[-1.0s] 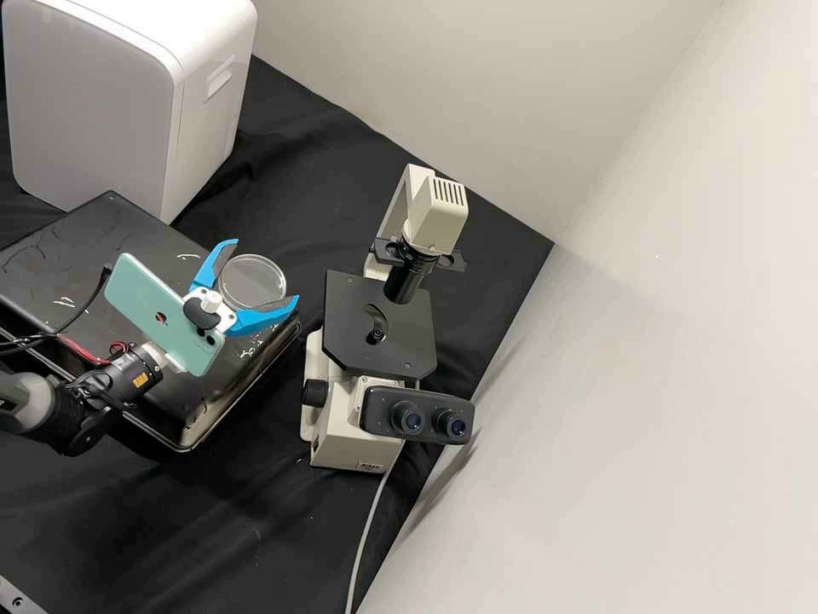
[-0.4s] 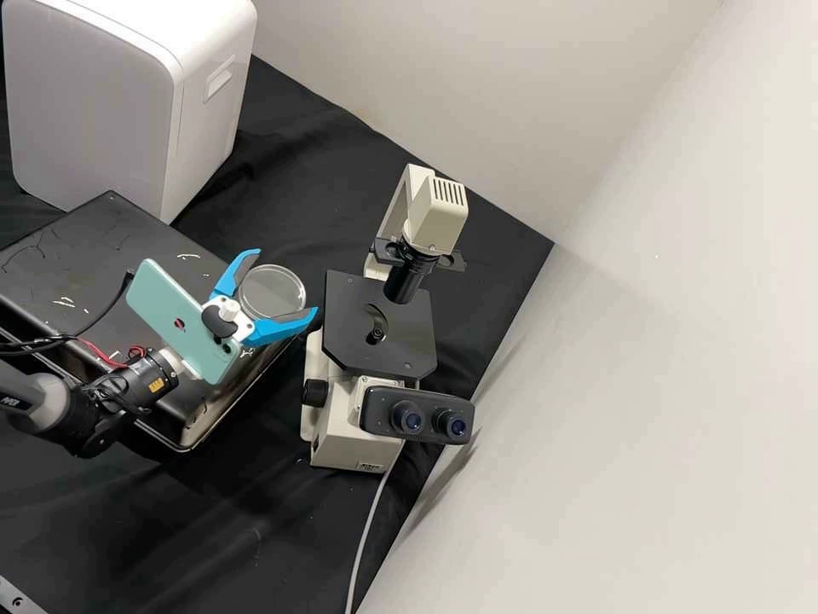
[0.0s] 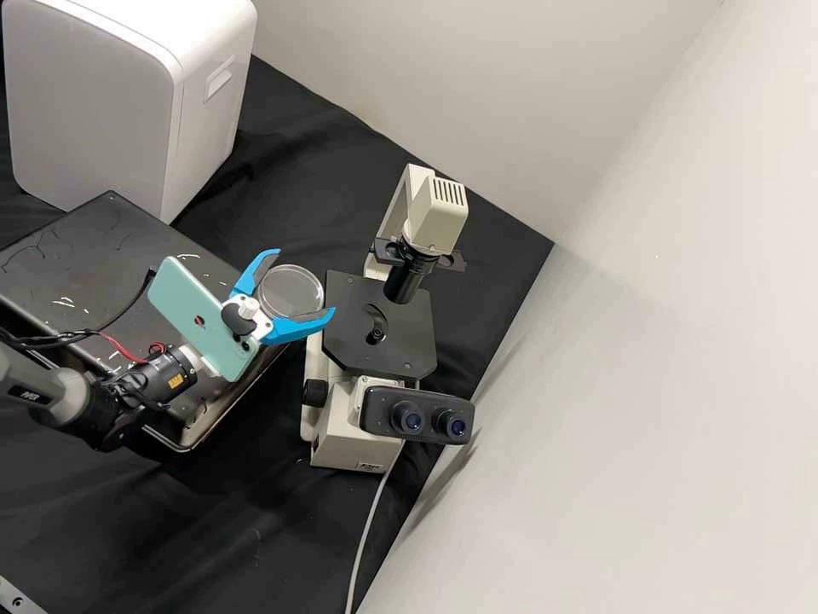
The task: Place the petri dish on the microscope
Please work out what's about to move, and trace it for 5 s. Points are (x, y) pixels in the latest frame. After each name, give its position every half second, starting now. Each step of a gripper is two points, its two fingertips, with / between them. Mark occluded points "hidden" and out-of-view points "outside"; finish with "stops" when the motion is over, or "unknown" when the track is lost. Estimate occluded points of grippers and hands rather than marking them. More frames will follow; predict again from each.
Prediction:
clear round petri dish: (289, 293) (305, 298) (324, 307) (345, 317) (351, 311) (356, 304) (359, 303) (362, 302) (361, 308) stops
blue two-finger gripper: (280, 251)/(335, 308) (294, 257)/(346, 313) (317, 267)/(365, 322) (338, 277)/(386, 334) (344, 270)/(392, 328) (347, 265)/(395, 320) (350, 263)/(398, 318) (352, 262)/(402, 317) (349, 260)/(405, 319) (341, 257)/(407, 328) (337, 260)/(404, 330)

